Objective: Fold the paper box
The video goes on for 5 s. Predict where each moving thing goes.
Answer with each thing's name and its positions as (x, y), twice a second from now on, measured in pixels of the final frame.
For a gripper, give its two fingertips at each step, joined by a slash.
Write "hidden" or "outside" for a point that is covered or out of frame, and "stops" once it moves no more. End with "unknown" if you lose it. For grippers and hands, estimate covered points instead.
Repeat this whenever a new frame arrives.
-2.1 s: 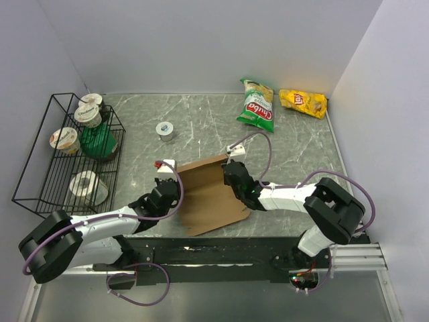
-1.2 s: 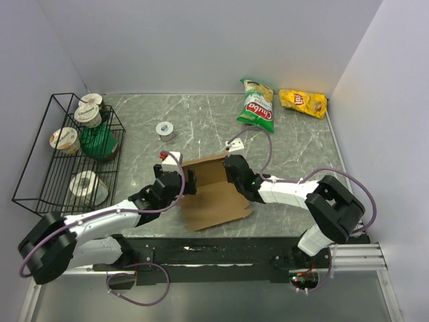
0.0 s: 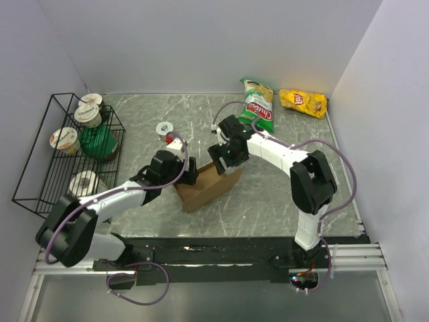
brown cardboard box: (208, 186) (207, 186) (207, 184) (203, 174) (195, 174) (194, 173) (194, 173) (197, 173) (200, 174) stops
robot's left gripper: (178, 168)/(197, 173) (180, 170)/(196, 172) (179, 180)/(194, 182) (192, 205)/(205, 207) (171, 169)/(188, 171) (156, 153)/(173, 152) (156, 148)/(172, 149) (159, 156)/(174, 159) (161, 157)/(177, 160) (169, 154)/(177, 156) (175, 154)/(177, 155)
robot's right gripper: (219, 173)/(235, 165) (246, 149)/(265, 150) (233, 198)/(248, 200) (207, 150)/(220, 150) (237, 153)/(252, 153) (228, 179)/(240, 172) (219, 169)/(224, 165) (223, 161)/(223, 160) (225, 164)/(225, 164) stops

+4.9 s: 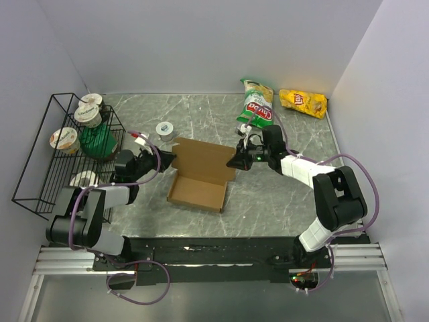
brown cardboard box: (201, 174) (204, 172) (204, 170) (210, 170) (212, 169) (212, 169) (212, 169) (211, 170) (208, 172) (207, 175) (207, 181)
robot's left gripper: (173, 153)/(176, 155) (181, 156)/(181, 156) (181, 156)/(181, 156) (181, 162)/(181, 162) (182, 163)/(182, 163) (183, 164)/(183, 164) (183, 164)/(183, 164) (183, 164)/(183, 164) (179, 162)/(179, 162) (181, 164)/(181, 164) (182, 170)/(182, 170)
robot's right gripper: (226, 164)/(227, 164) (229, 163)/(230, 163) (227, 163)/(228, 162) (232, 169)/(241, 162) (237, 165)/(247, 157) (236, 151)/(244, 144) (236, 149)/(239, 146) (238, 149)/(238, 149) (233, 158)/(233, 158) (233, 162)/(233, 162) (233, 169)/(233, 169)

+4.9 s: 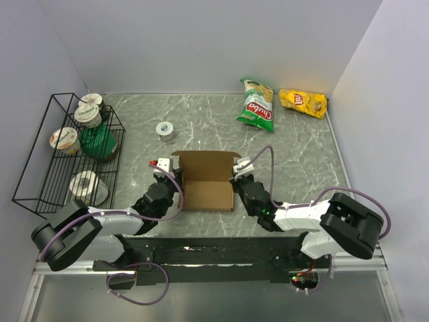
brown cardboard box: (207, 180) (204, 186) (200, 179) (202, 175) (205, 169) (202, 176) (202, 175) (202, 174) (202, 172) (204, 172) (207, 176)
robot's left gripper: (182, 169)/(182, 169) (182, 181)/(182, 181) (188, 195)/(188, 195) (167, 165)/(186, 169) (172, 148)/(186, 157) (174, 142)/(186, 151) (173, 146)/(183, 152) (173, 148)/(176, 150) (178, 151)/(178, 151) (179, 153)/(179, 153) (182, 165)/(182, 165)
robot's right gripper: (233, 168)/(233, 168) (232, 176)/(232, 176) (227, 184)/(227, 184) (233, 180)/(233, 180) (236, 171)/(236, 171) (233, 172)/(233, 172) (232, 170)/(232, 170) (233, 170)/(233, 170) (233, 170)/(233, 170) (232, 169)/(232, 169) (234, 166)/(234, 166)

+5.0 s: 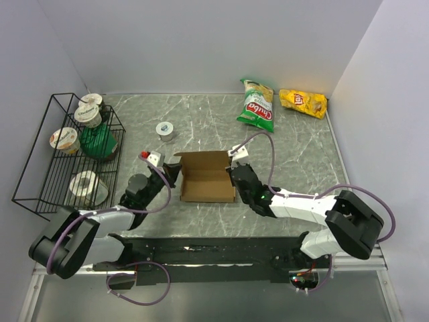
brown cardboard box: (207, 176) (207, 181) (207, 184) (221, 186) (224, 186) (225, 178) (226, 177) (227, 178) (226, 177) stops
robot's left gripper: (182, 165)/(182, 165) (183, 169)/(183, 169) (182, 172)/(182, 172) (191, 175)/(191, 175) (195, 174)/(195, 174) (192, 172)/(192, 172) (194, 173)/(194, 173) (196, 172)/(196, 172) (197, 169)/(197, 169) (199, 164)/(199, 164) (198, 161)/(198, 161)
robot's right gripper: (234, 166)/(234, 166) (233, 170)/(233, 170) (232, 176)/(232, 176) (225, 187)/(225, 187) (220, 194)/(220, 194) (220, 187)/(237, 178) (249, 170)/(263, 164) (249, 160)/(259, 152) (253, 157)/(253, 156) (252, 162)/(252, 162) (250, 164)/(250, 164)

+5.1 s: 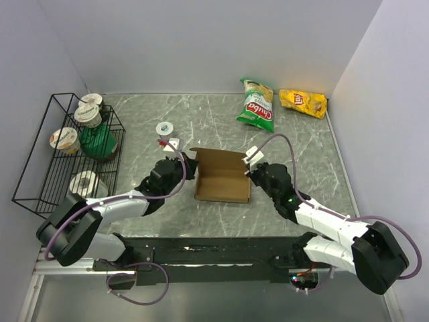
brown cardboard box: (223, 175) (223, 178) (199, 176) (203, 177) (207, 179) (208, 179) (208, 179) (208, 178) (209, 179) (210, 182) (211, 184)
robot's left gripper: (198, 161)/(198, 161) (199, 171)/(199, 171) (209, 198)/(209, 198) (180, 164)/(198, 170) (176, 161)/(190, 170) (173, 157)/(184, 163) (179, 159)/(182, 160) (182, 159)/(182, 159) (183, 165)/(183, 165) (185, 169)/(185, 169) (188, 171)/(188, 171)
robot's right gripper: (250, 164)/(250, 164) (249, 166)/(249, 166) (228, 174)/(228, 174) (232, 171)/(232, 171) (239, 168)/(239, 168) (237, 167)/(237, 167) (238, 167)/(238, 167) (237, 166)/(237, 166) (237, 166)/(237, 166) (237, 167)/(237, 167) (238, 170)/(238, 170)

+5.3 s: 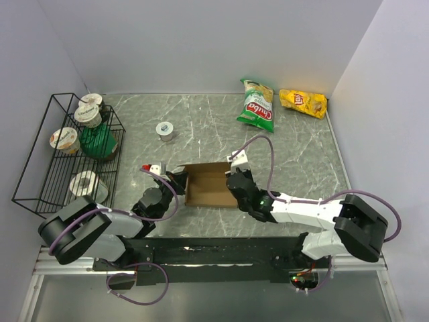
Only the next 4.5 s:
robot's left gripper: (188, 172)/(188, 172) (188, 172)/(188, 172) (188, 173)/(188, 173) (188, 186)/(188, 186) (187, 190)/(187, 190) (187, 191)/(187, 191) (187, 191)/(187, 191) (187, 192)/(187, 192) (178, 192)/(194, 193) (176, 192)/(192, 193)
robot's right gripper: (238, 170)/(238, 170) (238, 171)/(238, 171) (238, 176)/(238, 176) (236, 188)/(236, 188) (226, 203)/(238, 200) (220, 223)/(240, 212) (213, 202)/(232, 189) (204, 195)/(220, 187) stops

